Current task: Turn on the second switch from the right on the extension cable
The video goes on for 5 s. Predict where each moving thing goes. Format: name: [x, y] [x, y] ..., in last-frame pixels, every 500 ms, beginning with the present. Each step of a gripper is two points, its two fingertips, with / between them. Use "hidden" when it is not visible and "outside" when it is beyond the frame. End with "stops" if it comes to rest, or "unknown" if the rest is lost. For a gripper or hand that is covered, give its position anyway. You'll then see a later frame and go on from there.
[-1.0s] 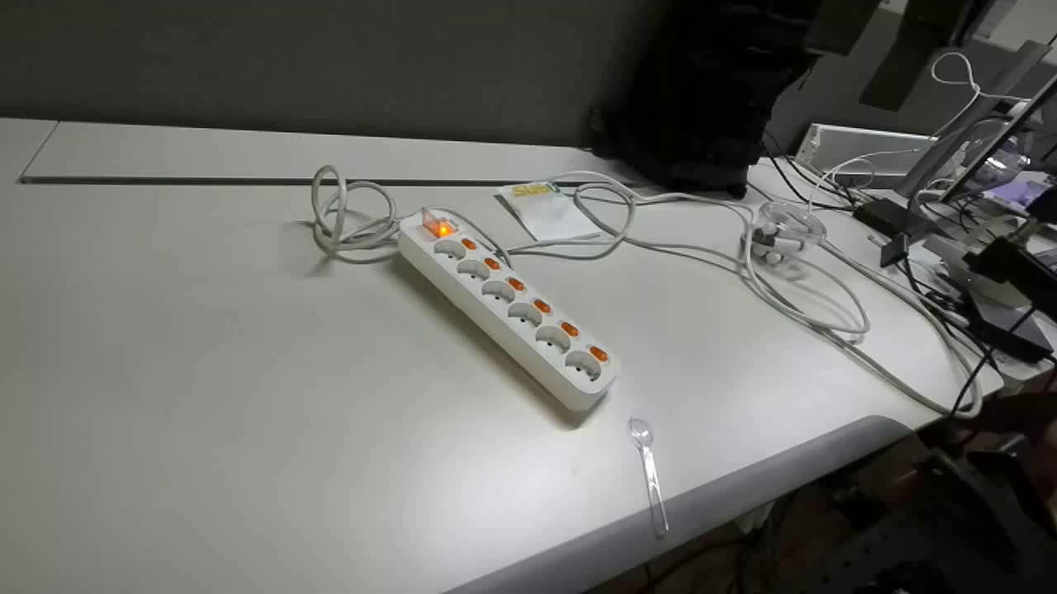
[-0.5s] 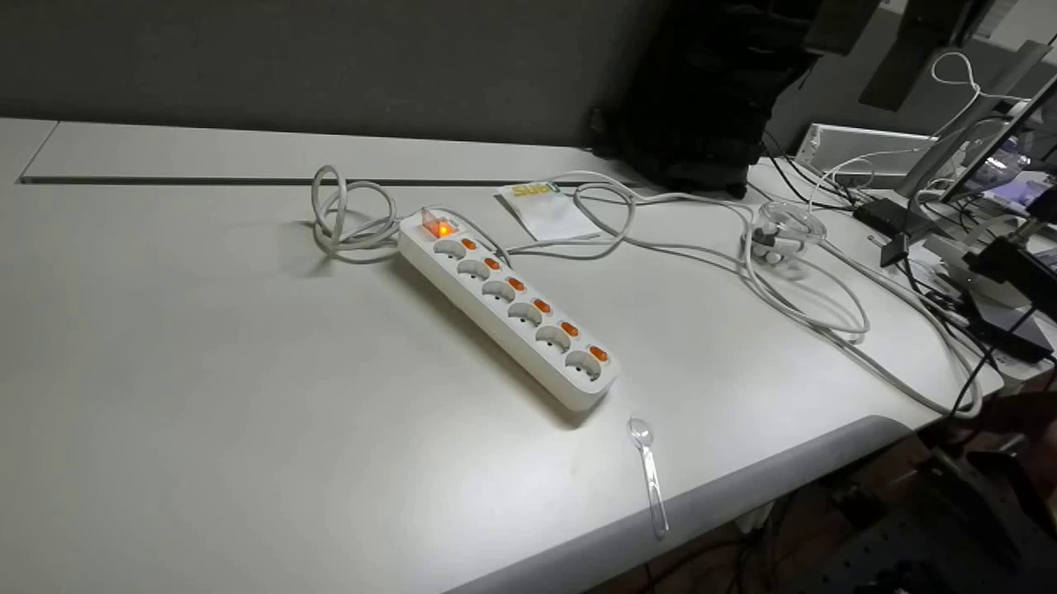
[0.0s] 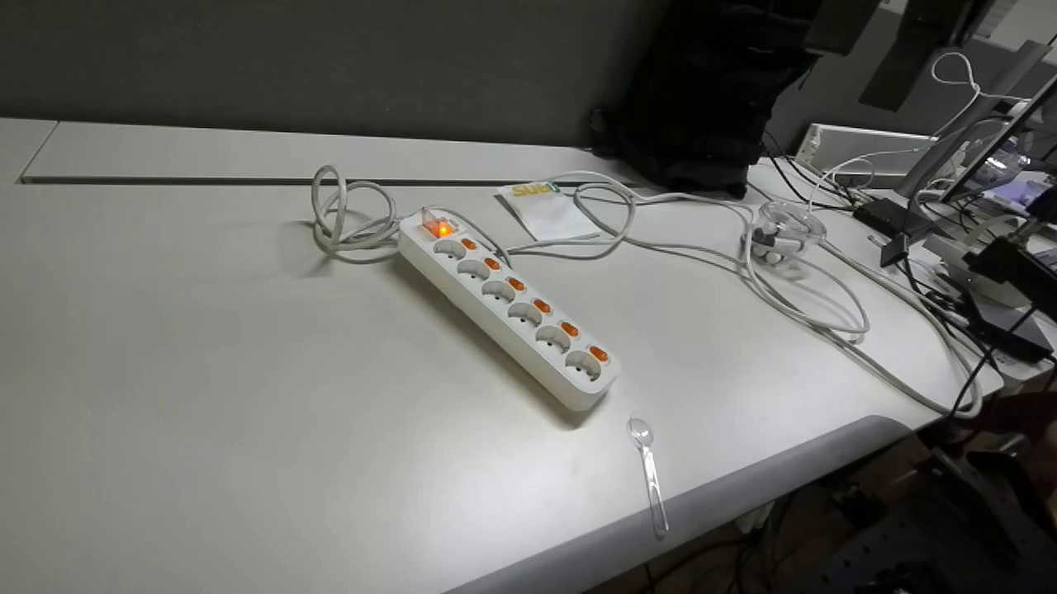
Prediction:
black robot gripper: outside outside outside [634, 239]/[677, 230] [594, 260]/[611, 258] [586, 283]/[594, 283] [594, 297]/[602, 297] [597, 304]/[605, 304] [591, 314]/[599, 314] [578, 326]/[586, 326] [569, 333]/[578, 334]

